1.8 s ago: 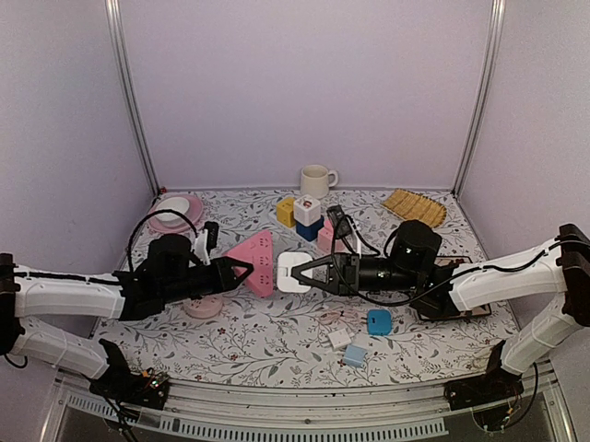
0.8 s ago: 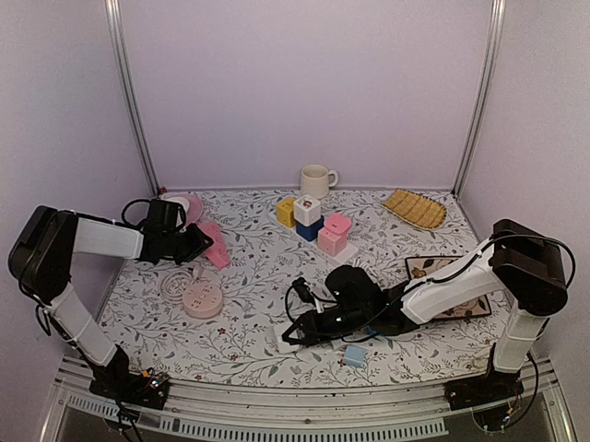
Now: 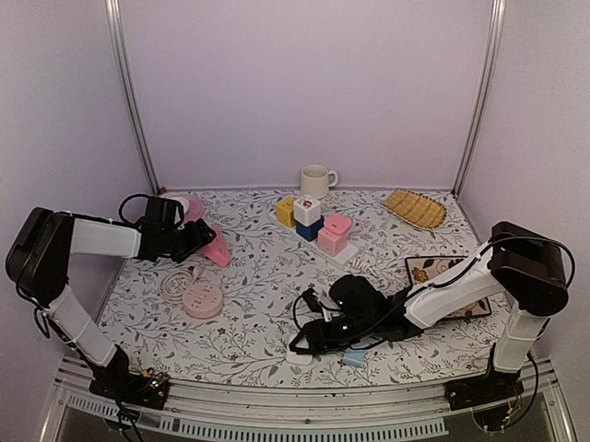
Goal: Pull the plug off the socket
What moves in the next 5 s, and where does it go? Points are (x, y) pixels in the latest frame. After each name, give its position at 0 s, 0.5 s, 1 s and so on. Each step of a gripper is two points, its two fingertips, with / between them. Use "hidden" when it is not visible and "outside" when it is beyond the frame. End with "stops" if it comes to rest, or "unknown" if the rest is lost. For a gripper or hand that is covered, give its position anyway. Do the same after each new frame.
flat pink square plug: (337, 223) (337, 223) (337, 223) (337, 223) (337, 223) (331, 227) (317, 233) (315, 232) (310, 243) (306, 248) (305, 249)
white cube adapter: (307, 210) (307, 210) (307, 210) (307, 210) (307, 210) (304, 211) (299, 212) (298, 212) (292, 221) (287, 226) (286, 227)
pink cube adapter: (332, 240) (332, 240) (332, 240) (332, 240) (332, 240) (327, 243) (314, 249) (313, 250) (306, 259) (302, 265) (301, 266)
dark blue cube adapter: (310, 227) (310, 227) (310, 227) (310, 227) (310, 227) (307, 228) (303, 229) (302, 229) (296, 238) (291, 244) (290, 245)
yellow cube adapter: (289, 212) (289, 212) (289, 212) (289, 212) (289, 212) (290, 211) (293, 210) (293, 210) (287, 218) (282, 223) (281, 224)
white power strip: (314, 239) (314, 239) (314, 239) (314, 239) (314, 239) (313, 241) (308, 246) (307, 246) (301, 256) (297, 261) (296, 262)
small white charger: hidden hidden (343, 331) (343, 331) (343, 331) (341, 333) (334, 341) (333, 343) (326, 357) (322, 364) (321, 366)
coiled pink cable: hidden hidden (339, 308) (339, 308) (339, 308) (336, 309) (321, 315) (318, 317) (311, 327) (307, 334) (306, 335)
robot's left gripper: (194, 248)/(215, 234) (188, 240)/(212, 225) (186, 240)/(210, 226) (203, 245)/(227, 233) (217, 244)/(240, 232) (227, 245)/(248, 233) (243, 253)/(263, 242) (247, 258)/(267, 248) (265, 259)/(283, 250) (277, 263)/(294, 255) (276, 269)/(294, 261)
robot's right gripper: (291, 349)/(305, 348) (298, 336)/(323, 332) (318, 285)/(348, 284) (345, 212)/(369, 219) (335, 214)/(348, 220) (331, 222)/(338, 226) (314, 230)/(322, 232) (310, 229)/(315, 231) (309, 239)/(313, 241) (302, 247)/(306, 249) (302, 247)/(305, 250)

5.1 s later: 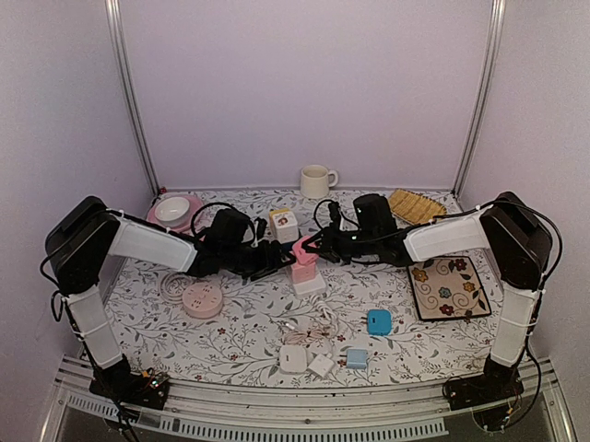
flat pink square plug: (305, 250) (313, 240) (338, 234) (364, 245) (371, 255) stops
white cube adapter: (286, 227) (286, 227) (286, 227) (286, 227) (286, 227) (286, 227) (286, 227) (286, 227) (286, 227) (287, 229) (293, 240)
pink cube adapter: (301, 266) (301, 266) (301, 265) (301, 265) (301, 265) (301, 265) (301, 265) (301, 265) (301, 265) (303, 266) (314, 274)
dark blue cube adapter: (290, 245) (290, 245) (290, 245) (290, 245) (290, 245) (290, 245) (290, 245) (290, 245) (291, 245) (292, 246) (297, 256)
white power strip: (296, 262) (296, 262) (296, 262) (296, 262) (296, 262) (296, 262) (296, 262) (296, 262) (296, 262) (297, 263) (304, 271)
robot's left gripper: (276, 268)/(293, 260) (275, 268)/(293, 259) (276, 261)/(295, 254) (270, 234)/(289, 227) (265, 239)/(284, 232) (260, 242)/(279, 235) (246, 243)/(264, 236) (231, 249)/(249, 240) (230, 250)/(247, 240) (233, 249)/(250, 239) (246, 260)/(260, 248)
robot's right gripper: (302, 247)/(305, 250) (295, 225)/(297, 228) (333, 224)/(335, 227) (363, 242)/(367, 244) (366, 248)/(374, 250) (364, 246)/(385, 250) (337, 221)/(363, 224) (285, 216)/(315, 215) (269, 224)/(299, 219) (274, 227)/(294, 223) (283, 245)/(302, 236)

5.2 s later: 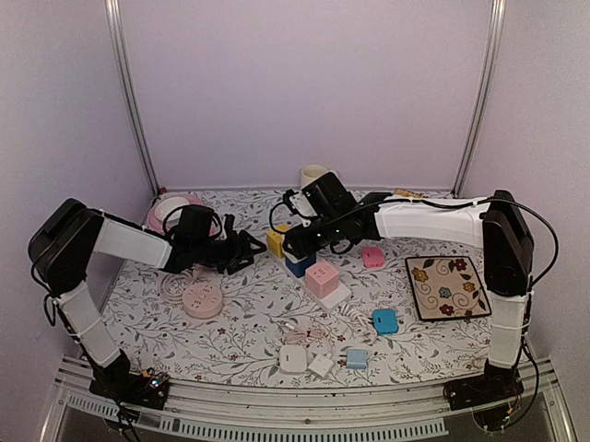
robot's left gripper: (253, 259)/(265, 247) (259, 260)/(271, 248) (269, 266)/(281, 255) (263, 261)/(277, 258) (264, 250)/(280, 262) (280, 246)/(294, 260) (285, 248)/(299, 263) (283, 255)/(298, 269) stops
robot's right gripper: (284, 248)/(302, 239) (284, 243)/(303, 237) (280, 234)/(300, 229) (280, 233)/(299, 230) (278, 232)/(297, 231) (282, 233)/(301, 231) stops

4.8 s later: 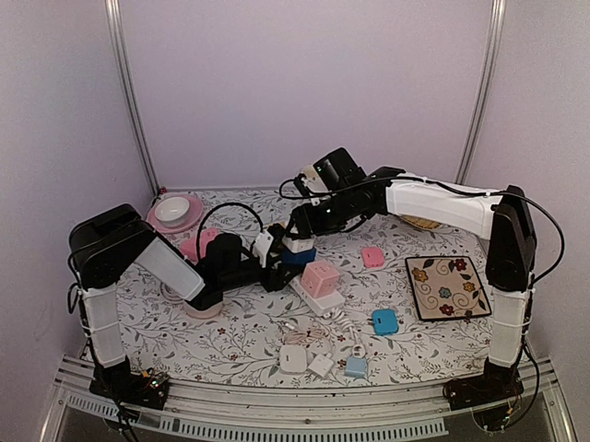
white cube adapter: (299, 237) (302, 239) (302, 239) (301, 203) (316, 204) (361, 215) (370, 226) (375, 228) (380, 231) (385, 233) hidden
robot's left gripper: (287, 253)/(300, 267) (290, 254)/(303, 268) (290, 254)/(304, 268) (287, 261)/(301, 274) (288, 259)/(302, 273) (282, 252)/(302, 272) (274, 242)/(296, 263) (252, 237)/(277, 248) (248, 235)/(273, 244) (250, 242)/(272, 246) (251, 255)/(274, 252)
robot's right gripper: (287, 232)/(306, 229) (296, 230)/(314, 229) (290, 235)/(310, 230) (296, 205)/(313, 203) (315, 194)/(333, 194) (353, 208)/(370, 211) (365, 220)/(381, 224) (365, 219)/(380, 225) (371, 227)/(393, 235) (368, 225)/(394, 230) (325, 259)/(356, 253)

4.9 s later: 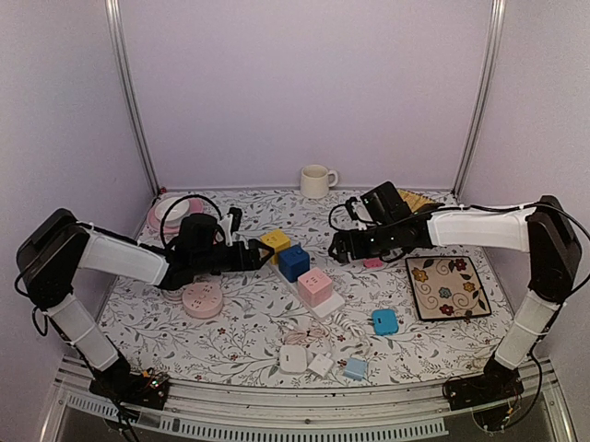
pink cube adapter: (314, 286) (314, 286) (314, 286) (314, 286) (313, 285) (313, 285) (313, 283) (313, 273) (323, 246) (332, 219) (334, 218)
robot's left gripper: (251, 254)/(273, 251) (261, 261)/(287, 260) (263, 257)/(291, 255) (262, 263)/(289, 260) (262, 262)/(289, 258) (263, 260)/(289, 257) (264, 260)/(290, 256) (264, 260)/(290, 256) (264, 257)/(291, 255) (263, 256)/(291, 257) (258, 249)/(286, 250)
robot's right gripper: (331, 252)/(361, 248) (310, 278)/(341, 266) (302, 294)/(330, 280) (303, 294)/(324, 283) (301, 291)/(322, 281) (303, 290)/(323, 279) (301, 290)/(321, 278) (306, 269)/(326, 259) (330, 226)/(349, 224) (332, 206)/(347, 210) (326, 212)/(340, 218)

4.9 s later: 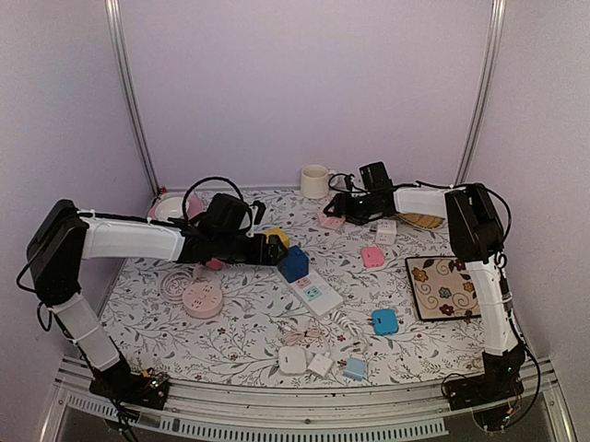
pink cube adapter: (332, 217) (340, 219) (346, 220) hidden hidden (346, 220) hidden (346, 220) (346, 220) (346, 220) hidden
robot's left gripper: (259, 252)/(287, 253) (255, 249)/(283, 250) (248, 253)/(276, 253) (237, 249)/(262, 243) (240, 242)/(265, 235) (243, 244)/(267, 237) (244, 245)/(268, 238) (248, 250)/(272, 243) stops
robot's right gripper: (326, 211)/(340, 217) (330, 215)/(349, 225) (339, 210)/(362, 221) (320, 214)/(347, 218) (284, 249)/(315, 242) (276, 261)/(304, 250) (279, 263)/(299, 254) (280, 268)/(300, 259) (281, 272)/(301, 263) stops

